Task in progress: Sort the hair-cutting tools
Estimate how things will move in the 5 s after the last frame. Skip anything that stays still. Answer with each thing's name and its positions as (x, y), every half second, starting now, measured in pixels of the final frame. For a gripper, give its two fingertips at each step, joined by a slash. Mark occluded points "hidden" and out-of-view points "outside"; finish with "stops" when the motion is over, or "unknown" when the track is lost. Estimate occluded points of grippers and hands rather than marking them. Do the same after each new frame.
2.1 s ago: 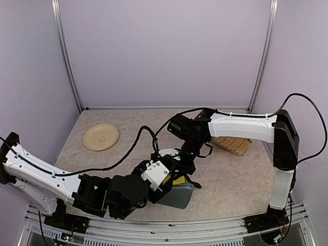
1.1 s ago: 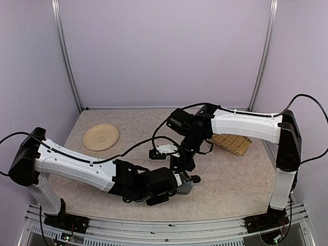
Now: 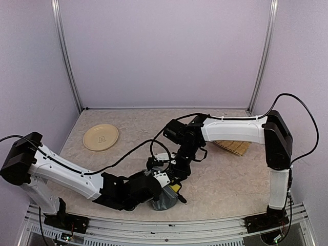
grey zip pouch: (164, 192) (168, 186) (168, 187) (167, 189) (165, 192) (169, 188) (169, 188) (167, 191) (165, 192) stops
yellow sponge: (173, 188) (175, 177) (176, 178) (176, 181) (175, 185) (174, 177) (173, 178) (172, 180) (171, 180) stops
robot's left gripper: (154, 177)/(154, 177) (156, 176)/(156, 177) (157, 178)/(158, 178) (158, 178)/(158, 179) (158, 179)/(159, 180) (165, 181)/(166, 182) (163, 180)/(174, 189) (163, 169)/(179, 183) (171, 148)/(175, 151) (173, 151)/(177, 153) (173, 153)/(177, 155)
robot's right gripper: (171, 185)/(170, 178) (176, 164)/(177, 150) (176, 169)/(176, 166) (175, 176)/(176, 175) (172, 182)/(172, 182) (173, 172)/(173, 171) (172, 178)/(172, 172) (180, 162)/(181, 150) (199, 182)/(198, 178) (197, 188)/(195, 189) (194, 193)/(194, 193)

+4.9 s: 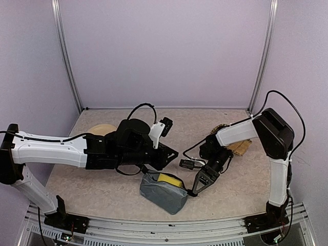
grey zip pouch: (164, 192) (162, 189) (162, 187) (163, 185) (165, 184) (164, 181) (164, 180) (164, 179) (168, 177) stops
yellow sponge: (170, 181) (163, 182) (163, 180) (165, 177) (165, 176) (161, 175) (161, 175) (162, 173) (171, 167) (172, 167) hidden
robot's left gripper: (173, 153)/(177, 155) (170, 167)/(174, 170) (170, 169)/(174, 171) (173, 175)/(175, 177) (175, 168)/(182, 172) (181, 164)/(187, 171) (184, 167)/(185, 168) (174, 164)/(175, 165) (166, 164)/(169, 167) (173, 152)/(178, 154) (180, 168)/(187, 169)
robot's right gripper: (195, 193)/(194, 194) (192, 179)/(192, 179) (192, 175)/(192, 175) (191, 173)/(191, 173) (190, 170)/(190, 170) (188, 168)/(188, 168) (189, 169)/(189, 169) (190, 166)/(190, 166) (198, 166)/(198, 166) (197, 165)/(197, 165) (197, 164)/(197, 164)

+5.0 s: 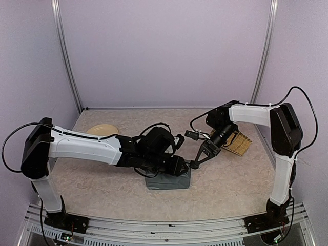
grey zip pouch: (168, 175) (168, 170) (171, 167) (174, 165) (178, 167) stops
robot's left gripper: (180, 168)/(187, 169) (179, 163)/(186, 164) (184, 162)/(185, 162) (178, 159)/(179, 159) (158, 158)/(162, 160) (183, 147)/(191, 149) (185, 156)/(192, 158) (188, 158)/(196, 160) (190, 160)/(192, 160) (175, 159)/(175, 160) (183, 156)/(190, 161)
robot's right gripper: (197, 164)/(197, 164) (196, 163)/(196, 163) (196, 162)/(196, 162) (199, 162)/(199, 162) (207, 164)/(207, 163) (206, 162)/(206, 161) (204, 163)/(204, 163) (203, 162)/(203, 162) (203, 162)/(203, 162) (204, 161)/(204, 161) (203, 159)/(203, 159)

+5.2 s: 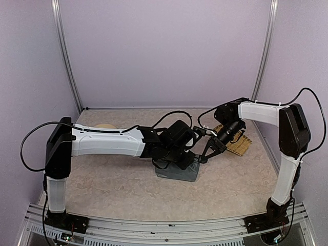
robot's left gripper: (186, 156)/(193, 162) (187, 156)/(189, 158) (184, 154)/(185, 154) (166, 157)/(167, 157) (169, 151)/(177, 155) (182, 147)/(190, 152) (182, 153)/(187, 156) (183, 154)/(184, 154) (175, 154)/(175, 155) (156, 152)/(163, 156) (177, 151)/(185, 153)

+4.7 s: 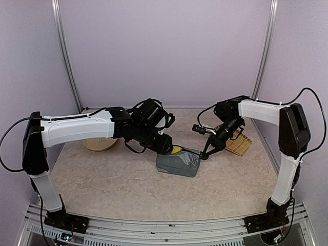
robot's left gripper: (164, 147)/(172, 150) (177, 151)/(185, 153) (180, 148)/(188, 149) (182, 149)/(190, 149) (184, 149)/(187, 149) (185, 149)/(185, 149) (176, 144)/(177, 144) (170, 144)/(178, 145) (178, 147)/(186, 148) (181, 150)/(189, 150) (185, 150)/(191, 149)

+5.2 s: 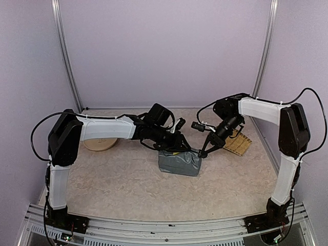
robot's left gripper: (186, 151)/(190, 150) (186, 152)/(186, 152) (172, 146)/(174, 147) (183, 148)/(189, 151) (181, 146)/(188, 150) (180, 149)/(186, 153) (179, 150)/(186, 154) (178, 153)/(184, 158) (178, 150)/(185, 155) (180, 149)/(187, 153) (181, 148)/(187, 152)

